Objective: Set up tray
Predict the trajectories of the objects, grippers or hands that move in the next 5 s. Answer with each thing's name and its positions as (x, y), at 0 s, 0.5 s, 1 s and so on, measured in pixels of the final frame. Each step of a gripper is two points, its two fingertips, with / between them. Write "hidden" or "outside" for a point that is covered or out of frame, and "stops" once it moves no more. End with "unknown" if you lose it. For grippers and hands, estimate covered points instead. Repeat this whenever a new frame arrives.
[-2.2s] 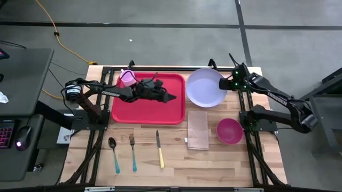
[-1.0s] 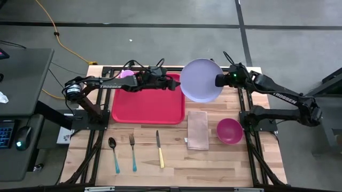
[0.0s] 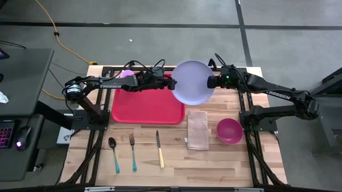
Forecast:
lavender plate: (193, 83) (192, 83) (192, 82) (190, 85) (184, 89) (175, 92) (165, 94) (154, 95) (146, 97) (145, 98) (145, 100)
robot's left gripper: (171, 81)/(177, 82) (173, 80)/(174, 80) (173, 80)/(173, 80) (172, 81)/(173, 81) (167, 84)/(167, 84) (158, 86)/(159, 86) (147, 87)/(148, 87) (135, 91)/(135, 91) (127, 95)/(127, 95) (126, 98)/(126, 98) (125, 100)/(126, 100)

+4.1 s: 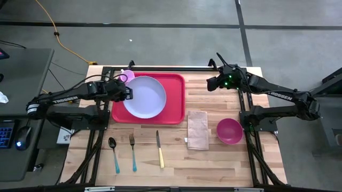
robot's left gripper: (126, 96)/(126, 96) (125, 99)/(126, 99) (125, 100)/(126, 100) (126, 101)/(126, 101) (123, 97)/(124, 97) (123, 97)/(125, 97) (123, 97)/(125, 97) (123, 99)/(127, 98) (121, 98)/(126, 98) (119, 94)/(124, 94) (123, 87)/(126, 88)
robot's right gripper: (206, 80)/(208, 79) (206, 79)/(209, 79) (206, 79)/(209, 79) (206, 79)/(209, 79) (206, 79)/(209, 79) (206, 79)/(209, 78) (206, 79)/(209, 78) (206, 79)/(209, 78) (206, 80)/(208, 79) (206, 87)/(209, 86) (208, 94)/(210, 92)

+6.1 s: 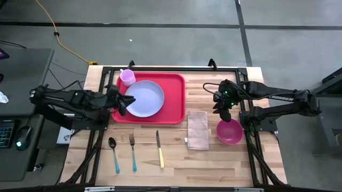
magenta bowl: (230, 131) (230, 131) (230, 131) (230, 131) (230, 131) (230, 131) (230, 132) (231, 132) (229, 131) (226, 128) (219, 125)
robot's left gripper: (134, 96)/(135, 99) (133, 100)/(134, 102) (130, 100)/(132, 102) (130, 100)/(131, 102) (130, 100)/(131, 102) (130, 100)/(131, 103) (129, 102)/(131, 104) (129, 102)/(131, 104) (130, 102)/(131, 104) (131, 101)/(132, 103) (136, 103)/(138, 105)
robot's right gripper: (212, 113)/(212, 109) (213, 114)/(212, 110) (222, 119)/(220, 115) (225, 121)/(223, 118) (223, 122)/(222, 118) (223, 123)/(222, 120) (221, 122)/(220, 120) (224, 123)/(223, 121) (224, 120)/(224, 120) (222, 116)/(222, 116) (220, 115)/(220, 115)

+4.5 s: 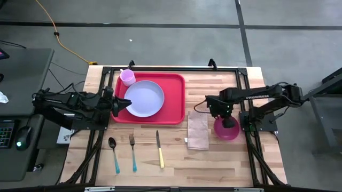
magenta bowl: (227, 128) (220, 126) (207, 121) (183, 107) (163, 101) (158, 95) (157, 90) (156, 86) (154, 85) stops
robot's left gripper: (131, 101)/(132, 103) (136, 103)/(137, 105) (140, 105)/(142, 107) (143, 105)/(144, 107) (142, 103)/(144, 104) (141, 101)/(143, 101) (141, 99)/(143, 99) (139, 94)/(142, 95) (140, 93)/(143, 93) (142, 90)/(144, 90) (142, 88)/(145, 88)
robot's right gripper: (222, 117)/(222, 117) (220, 115)/(220, 115) (213, 114)/(213, 114) (190, 99)/(190, 99) (171, 94)/(171, 94) (167, 89)/(167, 89) (168, 82)/(168, 82) (166, 79)/(166, 79) stops

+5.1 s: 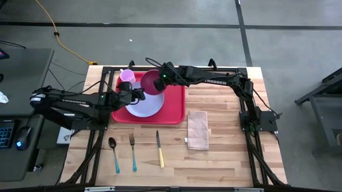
magenta bowl: (153, 83) (153, 83) (152, 84) (146, 88) (148, 89) stops
robot's left gripper: (142, 88)/(144, 87) (142, 88)/(145, 88) (141, 88)/(144, 88) (144, 88)/(144, 88) (144, 90)/(144, 90) (145, 92)/(145, 92) (144, 94)/(144, 94) (141, 93)/(141, 93) (138, 93)/(139, 92) (137, 92)/(139, 90) (134, 92)/(137, 91)
robot's right gripper: (164, 78)/(164, 78) (162, 79)/(162, 79) (161, 81)/(161, 81) (155, 84)/(155, 84) (158, 84)/(158, 84) stops

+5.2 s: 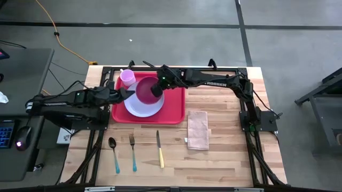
magenta bowl: (149, 90) (150, 87) (151, 85) (151, 85) (150, 85) (150, 87) (148, 88) (146, 89) (144, 91) stops
robot's left gripper: (131, 93)/(135, 91) (133, 91)/(137, 88) (133, 89)/(137, 86) (136, 88)/(140, 85) (137, 89)/(142, 87) (138, 91)/(143, 88) (139, 92)/(143, 89) (138, 92)/(139, 92) (137, 94)/(137, 93) stops
robot's right gripper: (158, 82)/(158, 82) (159, 80)/(159, 80) (160, 78)/(160, 78) (161, 77)/(161, 77) (160, 78)/(160, 78) (159, 80)/(159, 80) (159, 80)/(159, 80) (157, 82)/(157, 82) (153, 84)/(153, 83) (148, 88)/(150, 86) (148, 88)/(151, 85)

